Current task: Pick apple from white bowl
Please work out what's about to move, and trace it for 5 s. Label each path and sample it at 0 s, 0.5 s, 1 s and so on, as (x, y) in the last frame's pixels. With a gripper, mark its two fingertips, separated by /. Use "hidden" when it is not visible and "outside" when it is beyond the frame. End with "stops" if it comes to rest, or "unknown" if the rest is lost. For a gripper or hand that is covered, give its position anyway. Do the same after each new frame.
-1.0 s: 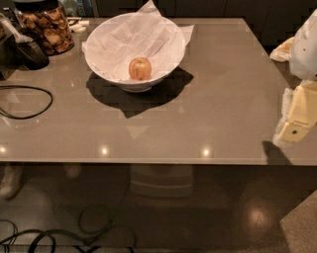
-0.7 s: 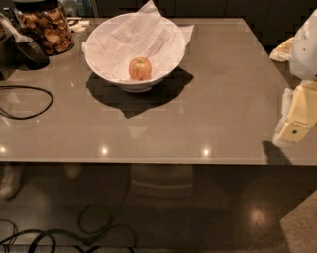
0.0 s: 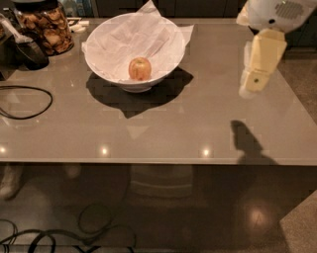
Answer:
robot gripper: (246, 95)/(250, 67) (225, 78)/(226, 51) (208, 69)/(211, 44) (189, 60)/(191, 36) (173, 52)/(176, 29) (162, 52)/(166, 30) (154, 53)/(158, 32) (146, 55)/(150, 35) (139, 58)/(143, 38) (139, 63)/(144, 43) (140, 67)/(144, 47)

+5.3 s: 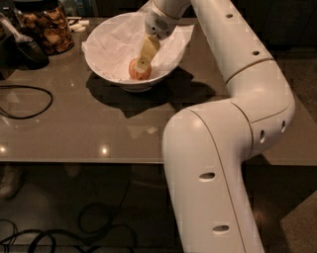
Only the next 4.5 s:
red-yellow apple: (140, 69) (140, 69) (140, 69) (140, 69) (140, 69) (140, 69) (140, 69) (139, 69) (138, 63) (135, 53)
robot gripper: (140, 71)/(144, 50) (141, 74)/(145, 53) (141, 76)/(145, 55) (139, 77)/(143, 57) (138, 78)/(142, 59) (137, 80)/(141, 61) (137, 80)/(141, 63) (137, 80)/(140, 65) (135, 74)/(138, 59) (132, 64)/(135, 49)

